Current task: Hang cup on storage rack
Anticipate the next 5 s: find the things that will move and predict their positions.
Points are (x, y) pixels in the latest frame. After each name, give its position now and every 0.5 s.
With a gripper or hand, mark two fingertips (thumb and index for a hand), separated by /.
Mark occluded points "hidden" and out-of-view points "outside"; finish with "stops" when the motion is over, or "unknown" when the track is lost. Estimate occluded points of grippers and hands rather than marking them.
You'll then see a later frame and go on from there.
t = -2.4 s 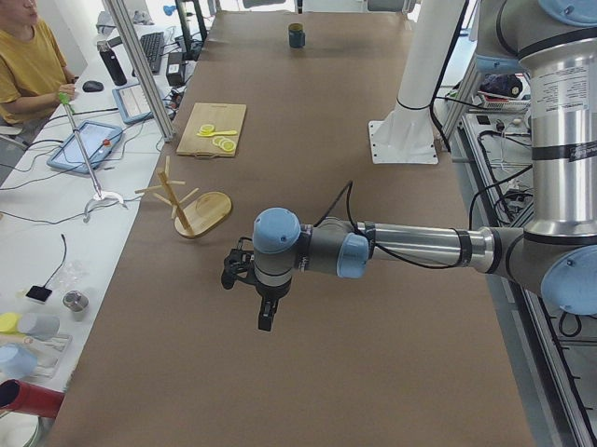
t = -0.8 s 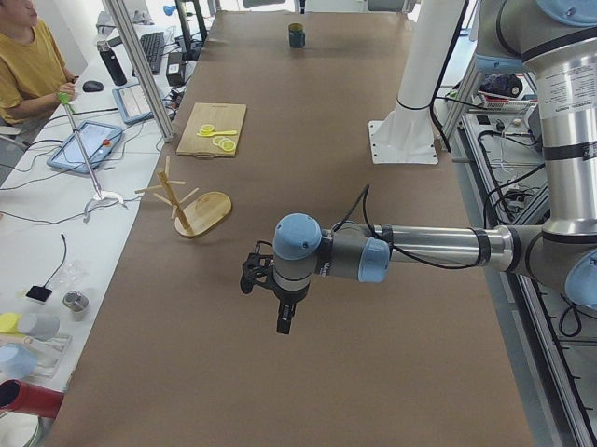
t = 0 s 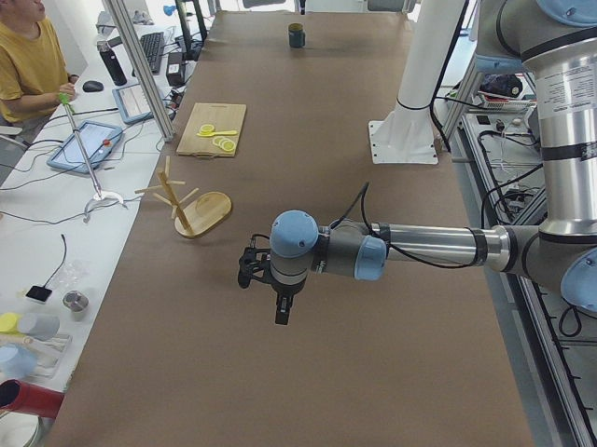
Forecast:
dark teal cup with yellow inside: (297, 35) (297, 35) (297, 35) (297, 35) (297, 35) (295, 44) (292, 55) (289, 67) (301, 97) (306, 115) (307, 123)
clear plastic drink cup: (105, 24) (105, 24) (105, 24) (105, 24) (105, 24) (105, 24) (105, 24) (105, 24) (105, 24) (98, 28) (84, 36)
hand on the right: (73, 80)/(76, 83) (73, 80)/(76, 83) (72, 80)/(75, 82) (71, 79)/(74, 82) (80, 54)/(86, 54) (89, 42)/(95, 40) (97, 35)/(103, 31) (105, 27)/(112, 22) (107, 29)/(115, 24) (100, 34)/(108, 29) (86, 41)/(95, 35)
robot's left gripper: (282, 317)/(288, 284) (279, 315)/(286, 282) (271, 311)/(280, 279) (267, 305)/(274, 272) (264, 301)/(271, 269) (264, 300)/(271, 270) (268, 301)/(275, 269) (270, 304)/(274, 271) (261, 298)/(266, 267) (251, 288)/(259, 258) (253, 288)/(260, 257)
robot's right gripper: (303, 13)/(303, 6) (304, 14)/(304, 8) (302, 20)/(301, 13) (297, 28)/(295, 21) (294, 30)/(293, 25) (289, 28)/(289, 28) (283, 29)/(283, 29) (288, 54)/(288, 53) (303, 94)/(303, 93) (307, 111)/(307, 110) (307, 118)/(307, 117)

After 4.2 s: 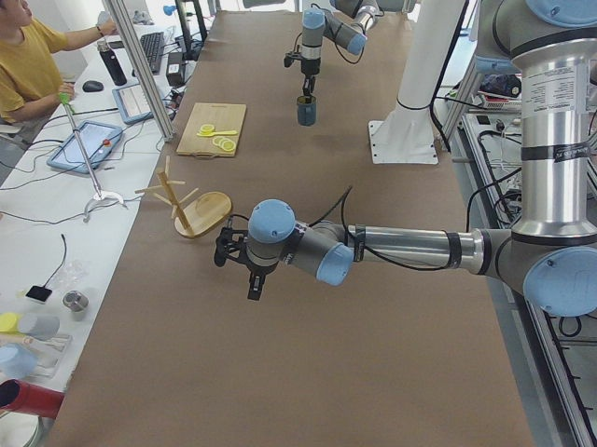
dark teal cup with yellow inside: (306, 111) (307, 118) (307, 126) (308, 132) hidden hidden hidden (308, 132) stops
clear plastic drink cup: (105, 24) (91, 32) (78, 39) (66, 46) stops
hand on the right: (108, 30)/(116, 25) (94, 37)/(102, 32) (80, 44)/(88, 38) (68, 50)/(78, 44) (69, 49)/(78, 43) (70, 49)/(79, 42) (71, 49)/(80, 43) stops
robot's left gripper: (254, 292)/(260, 262) (252, 288)/(259, 257) (253, 287)/(260, 256) (248, 259)/(258, 229) (252, 200)/(264, 175) (263, 163)/(275, 148) (280, 151)/(292, 141) (288, 142)/(302, 133) (288, 140)/(304, 136) (302, 138)/(317, 135) (304, 137)/(320, 134)
robot's right gripper: (307, 102)/(308, 102) (306, 115)/(306, 115) (307, 119)/(308, 118) (304, 107)/(308, 100) (297, 82)/(302, 74) (290, 70)/(293, 61) (282, 60)/(285, 50) (278, 45)/(280, 36) (280, 35)/(284, 26) (285, 30)/(290, 22) (286, 28)/(292, 20)

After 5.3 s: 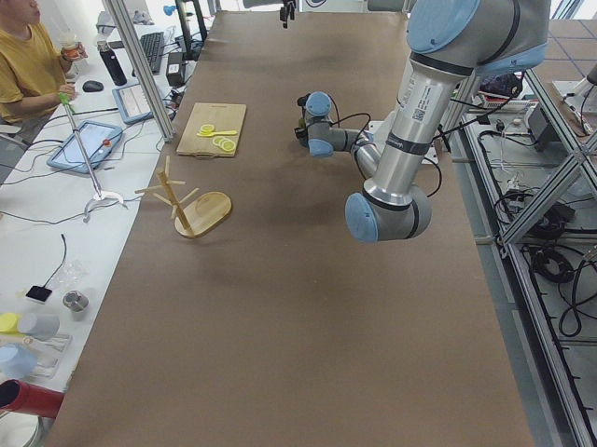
dark teal cup with yellow inside: (308, 132) hidden hidden hidden hidden hidden (204, 129) (203, 130) (200, 132) (197, 133) (190, 130)
robot's left gripper: (303, 138)/(318, 135) (307, 140)/(314, 139) (305, 138)/(309, 136) (276, 135)/(280, 132) (250, 140)/(251, 135) (238, 133)/(237, 127) (229, 130)/(228, 124) (221, 128)/(218, 123) (217, 132)/(216, 126) (216, 130)/(214, 125) (208, 122)/(205, 117)

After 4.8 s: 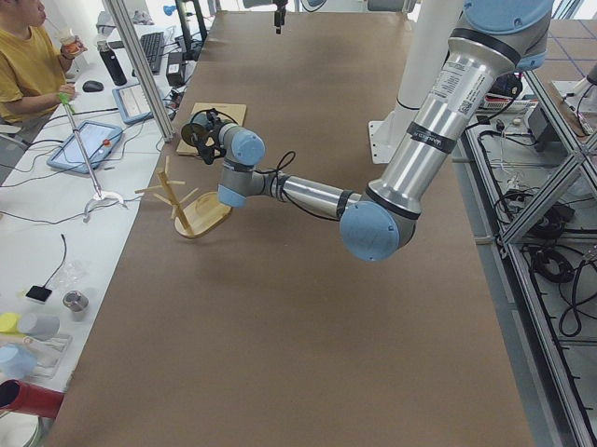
dark teal cup with yellow inside: (195, 130) (183, 129) (172, 129) (170, 134) (170, 141) (170, 148) (172, 157) (175, 162) stops
clear plastic drink cup: (68, 41) (70, 42) (72, 44) (80, 39) (91, 33) (102, 26) stops
hand on the right: (70, 46)/(78, 39) (71, 47)/(80, 41) (73, 48)/(82, 43) (81, 44)/(90, 39) (93, 38)/(101, 33) (104, 32)/(112, 27) (95, 30)/(96, 23) (79, 54)/(78, 51) (71, 80)/(74, 84) stops
robot's left gripper: (213, 125)/(210, 120) (200, 122)/(197, 117) (189, 124)/(186, 120) (186, 127)/(182, 123) (185, 135)/(181, 132) (186, 144)/(182, 141) (188, 154)/(184, 151) (191, 156)/(187, 154) stops

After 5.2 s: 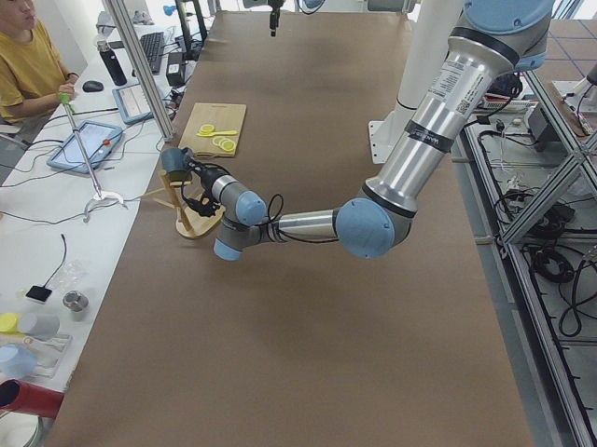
hand on the left: (68, 88)/(75, 91) (68, 88)/(75, 91) (68, 88)/(75, 91) (68, 88)/(75, 91) (68, 88)/(75, 91) (64, 87)/(71, 94) (60, 87)/(66, 98) (55, 87)/(62, 102) (55, 90)/(60, 100) (57, 94)/(61, 100) (60, 97)/(63, 103)
robot's left gripper: (193, 161)/(188, 158) (195, 164)/(186, 157) (199, 166)/(185, 157) (201, 174)/(183, 155) (182, 204)/(176, 173) (164, 266)/(172, 230) (169, 291)/(181, 256) (211, 279)/(220, 245) (253, 275)/(261, 242) (268, 294)/(278, 261) (263, 303)/(276, 271)
robot's right gripper: (273, 35)/(276, 26) (274, 36)/(276, 27) (274, 36)/(276, 27) (271, 30)/(274, 22) (266, 20)/(270, 11) (266, 9)/(269, 0) (272, 3)/outside outside outside stops

